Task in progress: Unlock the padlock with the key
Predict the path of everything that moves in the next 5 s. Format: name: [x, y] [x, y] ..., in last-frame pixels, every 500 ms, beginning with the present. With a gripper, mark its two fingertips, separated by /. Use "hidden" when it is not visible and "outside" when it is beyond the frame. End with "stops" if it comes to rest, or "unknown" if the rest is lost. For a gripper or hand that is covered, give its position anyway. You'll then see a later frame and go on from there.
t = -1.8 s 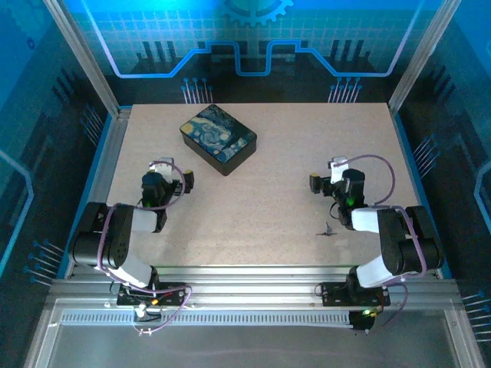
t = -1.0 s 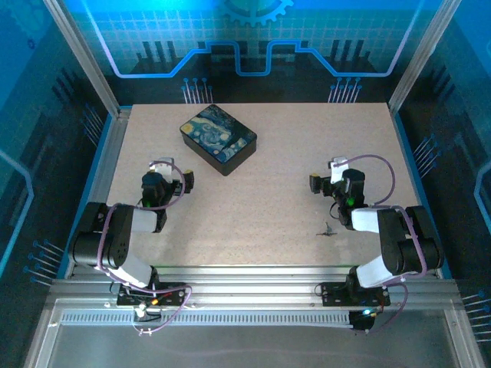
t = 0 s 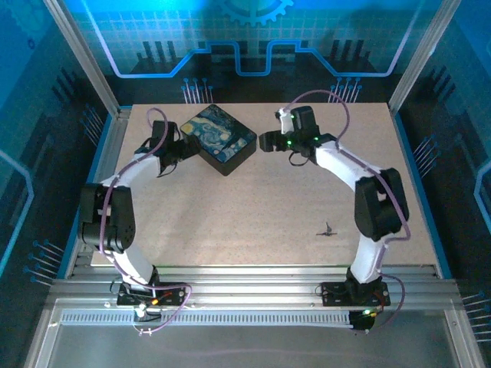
Starry Night tin box: [219, 140] [219, 140] [219, 140] [214, 149] [213, 154] [216, 155] [218, 156] [223, 157] [228, 158] [233, 159] [233, 159]
small metal padlock: hidden hidden hidden hidden hidden hidden [242, 165] [242, 169] [243, 175] [243, 181] [243, 181]
robot's left gripper: [173, 155]/[195, 145] [180, 155]/[201, 145] [186, 153]/[206, 142] [189, 148]/[210, 138] [193, 140]/[214, 132] [183, 146]/[205, 137] [184, 179]/[206, 169] [190, 180]/[212, 169] [194, 169]/[215, 158] [195, 163]/[217, 153] [162, 153]/[189, 146]
robot's right gripper: [262, 140]/[280, 137] [246, 134]/[262, 135] [239, 132]/[253, 132] [232, 152]/[243, 151] [217, 177]/[230, 174] [230, 153]/[243, 149] [241, 120]/[256, 117] [234, 131]/[246, 130] [250, 146]/[262, 146] [264, 152]/[279, 153] [304, 184]/[316, 187]

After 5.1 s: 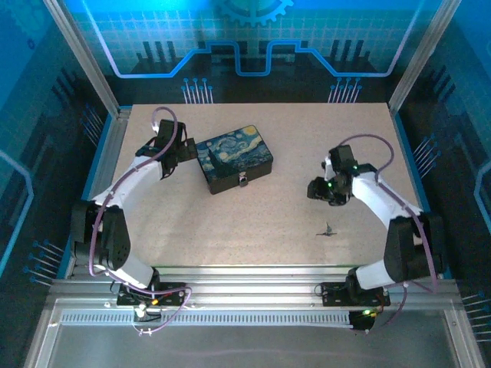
small keys on a ring: [328, 231] [328, 231] [328, 231] [328, 231] [326, 231] [321, 231] [271, 192] [251, 184] [249, 184] [249, 182] [245, 182]
robot's left gripper: [161, 154]/[188, 148] [185, 174]/[212, 169] [187, 175]/[214, 169] [188, 173]/[214, 168] [188, 172]/[215, 167] [190, 172]/[216, 168] [229, 172]/[242, 171] [242, 171]/[248, 171] [247, 172]/[249, 172] [248, 171]/[248, 171] [240, 172]/[240, 172]
robot's right gripper: [311, 194]/[323, 197] [332, 219]/[338, 221] [330, 224]/[335, 227] [329, 229]/[333, 231] [327, 227]/[330, 228] [324, 225]/[324, 225] [275, 185]/[275, 185] [252, 179]/[252, 179] [251, 179]/[251, 179] [251, 179]/[251, 178] [251, 185]/[257, 177]

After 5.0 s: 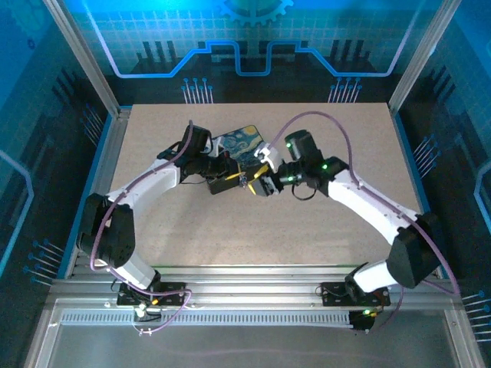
small keys on a ring: [245, 182] [243, 180] [244, 180] [245, 178] [246, 182] [244, 184] [243, 186] [243, 186] [247, 176] [242, 169] [242, 169]
robot's left gripper: [240, 172]/[240, 172] [240, 170]/[240, 170] [241, 169]/[241, 169] [235, 171]/[241, 166] [233, 170]/[239, 166] [240, 173]/[245, 172] [242, 174]/[245, 174] [243, 173]/[243, 173] [238, 161]/[238, 161] stops
robot's right gripper: [251, 185]/[256, 177] [247, 185]/[254, 175] [245, 178]/[249, 172] [247, 176]/[247, 176] [250, 178]/[250, 178] [246, 182]/[246, 182] [244, 183]/[244, 183] [244, 183]/[245, 182] [251, 171]/[255, 171] [242, 164]/[245, 165] [242, 164]/[243, 165]

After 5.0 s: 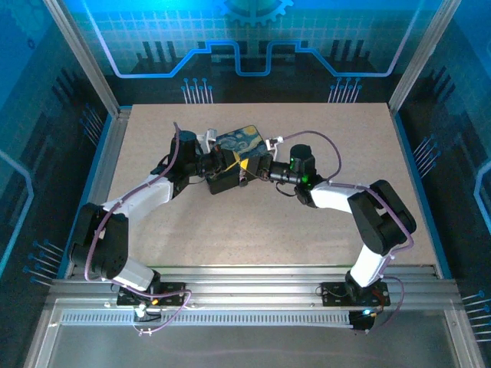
small keys on a ring: [242, 169] [241, 171] [240, 171] [256, 170] [282, 168] [291, 169] [289, 172] [288, 174] [287, 178] [284, 185] [282, 193]
robot's left gripper: [239, 158]/[239, 158] [238, 160]/[238, 160] [237, 159]/[237, 159] [226, 169]/[234, 161] [238, 184]/[255, 180] [232, 186]/[249, 182] [233, 184]/[246, 181] [236, 176]/[245, 174] [236, 177]/[241, 176] [233, 188]/[238, 187] [236, 184]/[245, 182]
robot's right gripper: [242, 164]/[243, 165] [240, 165]/[241, 166] [240, 165]/[241, 165] [249, 168]/[249, 168] [286, 165]/[286, 165] [293, 166]/[293, 166] [291, 169]/[291, 169] [289, 171]/[289, 171] [289, 173]/[289, 173] [283, 185]/[283, 185] [279, 192]/[279, 192]

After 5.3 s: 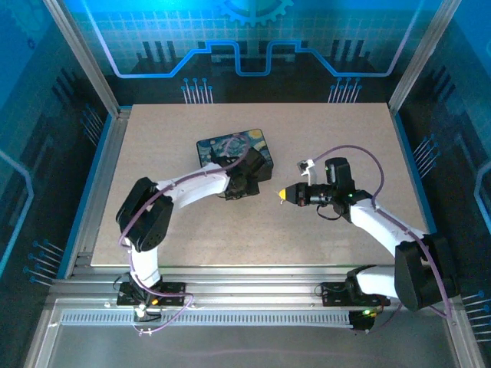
Starry Night tin box: [235, 160] [235, 160] [236, 157] [236, 154] [234, 157] [239, 169] [244, 173] [244, 173] [243, 172] [242, 170] [240, 168]
small metal padlock: hidden hidden hidden hidden hidden [241, 179] [247, 176] [247, 174] [247, 173] stops
small keys on a ring: [281, 198] [282, 197] [282, 197] [281, 200] [273, 210] [264, 204] [259, 196] [257, 187] [256, 184] [255, 182] [252, 180]
robot's left gripper: [234, 193]/[250, 189] [231, 189]/[245, 186] [234, 184]/[242, 182] [236, 181]/[242, 179] [232, 178]/[239, 177] [240, 185]/[247, 181] [245, 183]/[252, 179] [246, 181]/[253, 177] [247, 179]/[254, 175] [247, 179]/[253, 174] [245, 176]/[250, 171]
robot's right gripper: [281, 193]/[281, 193] [283, 194]/[283, 194] [283, 191]/[283, 191] [284, 196]/[284, 196] [273, 207]/[273, 207] [265, 201]/[265, 201] [261, 191]/[261, 191] [260, 183]/[260, 183] [259, 181]/[259, 181] [258, 179]/[258, 179] [253, 177]/[253, 177]

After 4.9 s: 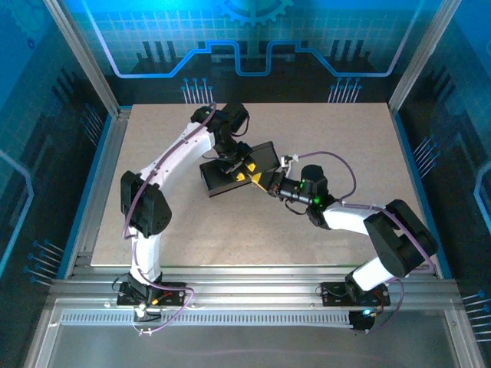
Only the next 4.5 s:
Starry Night tin box: [240, 169] [239, 167] [232, 159] [232, 159] [232, 159] [232, 159] [234, 161] [242, 168] stops
small metal padlock: [245, 170] [244, 168] hidden hidden hidden hidden [236, 149] [245, 155] stops
small keys on a ring: [252, 180] [249, 179] [245, 174] [245, 172] [247, 170] [248, 168] [253, 166] [266, 166] [269, 165] [272, 172]
robot's left gripper: [245, 177]/[251, 172] [244, 174]/[249, 170] [245, 169]/[245, 169] [238, 170]/[247, 163] [206, 143]/[221, 136] [199, 135]/[216, 132] [209, 143]/[223, 141] [221, 160]/[235, 160] [235, 138]/[244, 152] [246, 144]/[246, 163]
robot's right gripper: [254, 177]/[254, 177] [251, 175]/[251, 175] [247, 168]/[247, 168] [247, 165]/[247, 165] [248, 161]/[248, 161] [247, 162]/[247, 162] [253, 161]/[253, 161] [271, 164]/[271, 164] [271, 160]/[271, 160] [273, 169]/[273, 169]

